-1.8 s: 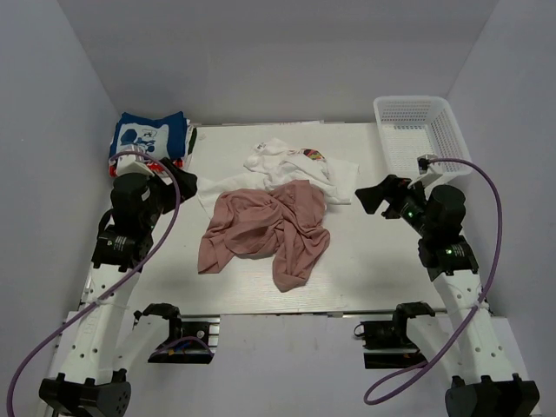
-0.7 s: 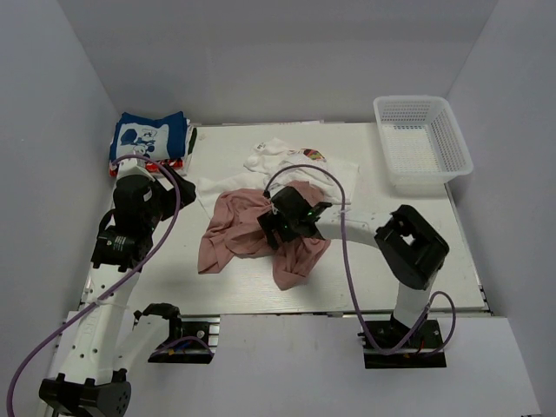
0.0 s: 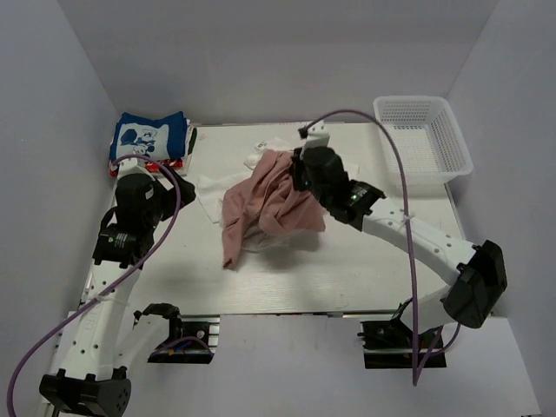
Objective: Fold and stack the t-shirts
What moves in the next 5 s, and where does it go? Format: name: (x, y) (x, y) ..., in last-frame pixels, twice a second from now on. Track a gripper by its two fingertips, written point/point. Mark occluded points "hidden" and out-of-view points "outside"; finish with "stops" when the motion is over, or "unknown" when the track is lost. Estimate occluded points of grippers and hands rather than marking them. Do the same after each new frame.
pink t-shirt: (270, 202) (365, 97) (412, 108) (417, 126) (420, 142) stops
white t-shirt with colorful print: (300, 175) (300, 175) (300, 175) (300, 175) (300, 175) (297, 139) (353, 97) (418, 103) (424, 137) stops
robot's left gripper: (166, 201)/(191, 185) (165, 207)/(191, 190) (165, 204)/(190, 188) (171, 209)/(196, 192) (168, 209)/(193, 192) (168, 210)/(193, 192) (177, 206)/(201, 189) (182, 202)/(206, 185) (183, 210)/(207, 194) (187, 214)/(210, 201) (196, 200)/(213, 190)
robot's right gripper: (293, 168)/(295, 167) (392, 45)/(394, 46) (450, 71)/(452, 71) (360, 115)/(387, 111) (279, 195)/(298, 179) (297, 158)/(297, 158) (408, 19)/(410, 19) (463, 56)/(465, 57) (402, 125)/(429, 126) (345, 128)/(374, 125) (320, 166)/(344, 163)

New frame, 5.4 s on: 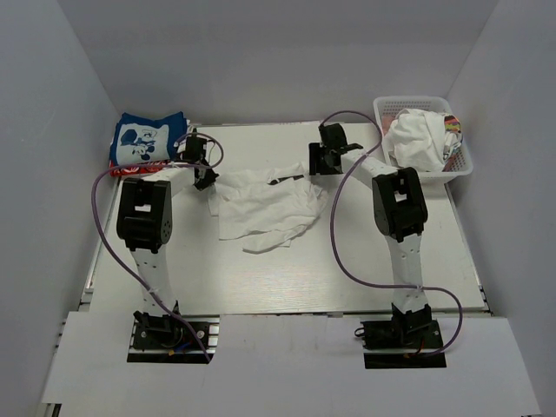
white t-shirt with robot arm print: (268, 203) (270, 182) (278, 127) (285, 181) (278, 224) (288, 226) (287, 226) (281, 227) (269, 230) stops
robot's left gripper: (212, 184)/(212, 184) (209, 161)/(209, 161) (113, 96)/(113, 96) (50, 91)/(50, 91) (177, 126)/(190, 120) (189, 175)/(212, 163) (221, 166)/(244, 159) (209, 207)/(232, 197) (203, 261)/(228, 247) (218, 212)/(243, 203) (281, 223)/(303, 226)
robot's right gripper: (312, 172)/(328, 172) (326, 150)/(326, 150) (414, 69)/(414, 69) (483, 51)/(483, 51) (357, 135)/(367, 135) (339, 168)/(365, 168) (323, 238)/(347, 239) (325, 216)/(350, 218) (316, 168)/(339, 166) (321, 163)/(346, 163) (323, 170)/(345, 172)

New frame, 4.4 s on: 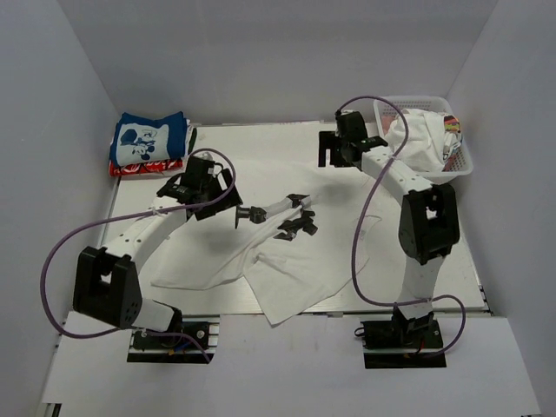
white t-shirt with robot arm print: (269, 230) (270, 229) (271, 228) (274, 224) (275, 222) (275, 222) (276, 221) (281, 206) (286, 195) stops
robot's left gripper: (217, 212)/(241, 202) (276, 221)/(298, 223) (317, 241)/(337, 252) (322, 243)/(342, 256) (323, 238)/(343, 251) (238, 215)/(267, 216) (199, 214)/(226, 208) (206, 197)/(230, 191) (212, 179)/(237, 174) (177, 257)/(200, 239) (184, 263)/(193, 253)
robot's right gripper: (322, 163)/(347, 162) (323, 170)/(345, 173) (322, 160)/(344, 163) (321, 141)/(340, 144) (316, 132)/(337, 130) (328, 188)/(351, 190) (334, 227)/(359, 229) (344, 198)/(368, 198) (343, 186)/(367, 183) (321, 213)/(347, 207) (320, 254)/(345, 245)

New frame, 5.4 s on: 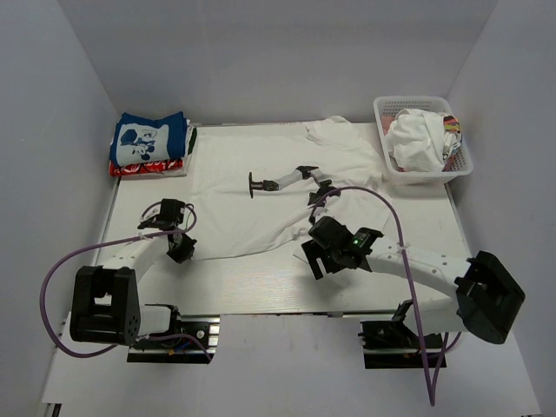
white t-shirt with robot arm print: (286, 195) (287, 197) (290, 202) (291, 201) (291, 189) (291, 182) (291, 182) (291, 182) (291, 182) (291, 184) (290, 209)
robot's left gripper: (189, 255)/(189, 255) (189, 256)/(189, 256) (185, 258)/(185, 258) (187, 245)/(187, 245) (191, 214)/(191, 214) (185, 200)/(199, 187) (179, 206)/(199, 188) (176, 217)/(197, 198) (177, 218)/(198, 199) (207, 218)/(226, 202) (200, 243)/(220, 226)
robot's right gripper: (316, 271)/(341, 259) (334, 280)/(334, 280) (364, 294)/(364, 294) (355, 269)/(355, 269) (362, 214)/(362, 214) (347, 183)/(365, 185) (330, 202)/(353, 204) (314, 206)/(335, 210) (306, 174)/(326, 179) (348, 207)/(371, 215) (353, 241)/(377, 251)

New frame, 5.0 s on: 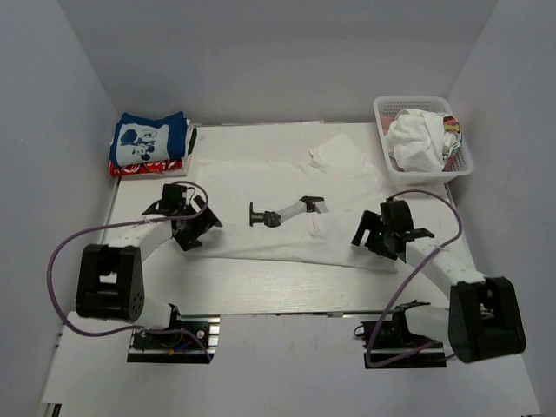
white t-shirt with robot arm print: (290, 208) (287, 227) (287, 228) (287, 228) (287, 228) (287, 228) (287, 228) (287, 231) (285, 242) (285, 247) (285, 248)
robot's left gripper: (200, 243)/(220, 226) (180, 231)/(201, 212) (170, 191)/(190, 174) (176, 192)/(189, 183) (186, 186)/(186, 186) (188, 186)/(188, 186) (189, 192)/(189, 192) (182, 194)/(182, 194) (177, 203)/(177, 203) (161, 231)/(179, 214) (163, 217)/(181, 195)
robot's right gripper: (353, 242)/(377, 251) (350, 229)/(375, 236) (339, 162)/(365, 168) (328, 135)/(353, 136) (322, 148)/(345, 146) (315, 149)/(335, 147) (327, 158)/(327, 158) (346, 174)/(346, 174) (370, 192)/(370, 192) (354, 238)/(375, 238) (347, 233)/(373, 235)

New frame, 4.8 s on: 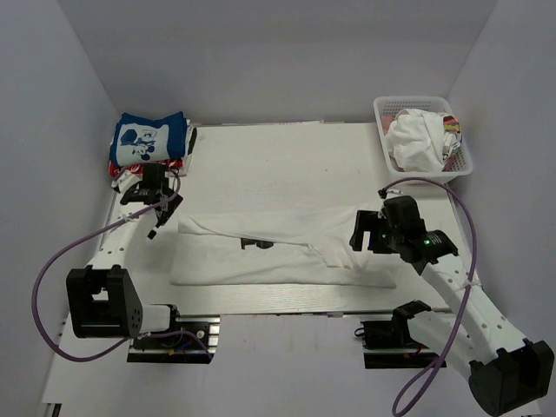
white t-shirt with robot arm print: (285, 248) (285, 248) (285, 248) (284, 244) (284, 245) (284, 245) (282, 242) (275, 238) (270, 234) (275, 232) (293, 220)
robot's left gripper: (153, 230)/(171, 207) (178, 224)/(198, 205) (183, 225)/(189, 219) (184, 211)/(184, 211) (175, 235)/(182, 228) (167, 232)/(186, 210) (196, 244)/(219, 230) (202, 273)/(227, 260) (210, 262)/(239, 257) (236, 271)/(263, 277) (286, 252)/(313, 256)
robot's right gripper: (351, 241)/(378, 243) (333, 234)/(358, 236) (337, 253)/(361, 256) (337, 249)/(360, 253) (337, 247)/(361, 252) (339, 251)/(363, 256) (338, 245)/(362, 251) (323, 187)/(346, 190) (322, 181)/(346, 182) (315, 188)/(338, 190) (309, 150)/(330, 154)

